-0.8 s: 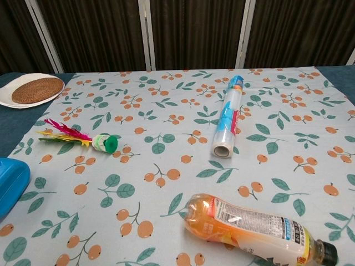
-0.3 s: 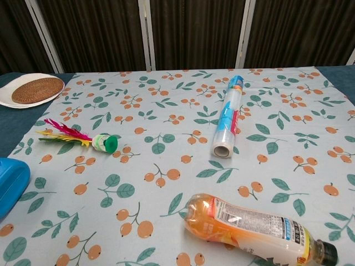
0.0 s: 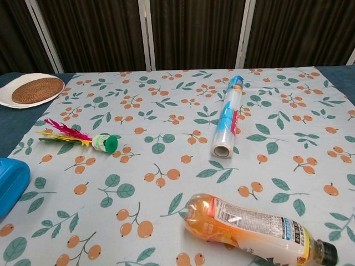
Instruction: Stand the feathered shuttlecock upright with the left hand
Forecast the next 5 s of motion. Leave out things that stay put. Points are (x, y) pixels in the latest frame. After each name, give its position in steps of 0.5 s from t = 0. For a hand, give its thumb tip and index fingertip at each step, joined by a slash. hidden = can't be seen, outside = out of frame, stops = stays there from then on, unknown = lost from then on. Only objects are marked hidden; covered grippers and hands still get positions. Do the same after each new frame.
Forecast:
colorful feathered shuttlecock: (82, 137) (82, 137) (82, 137) (82, 137) (82, 137) (82, 137) (81, 137) (82, 131) (91, 103) (101, 81) (108, 94)
left five-fingered robot hand: outside outside (19, 102)/(24, 91) (35, 117)/(40, 107) (46, 123)/(49, 114) (51, 125)/(54, 118) (49, 124)/(51, 121) (55, 112)/(57, 109) (77, 82)/(80, 79) (99, 58)/(102, 55) (104, 71)/(107, 68)

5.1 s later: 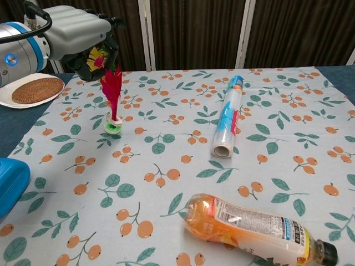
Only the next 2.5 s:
colorful feathered shuttlecock: (110, 88) (114, 110) (116, 109) (101, 115) (98, 114) (99, 111)
left five-fingered robot hand: (105, 71)/(108, 68) (105, 81)/(108, 78) (109, 81)/(111, 78) (106, 86)/(128, 46) (71, 86)/(100, 27) outside

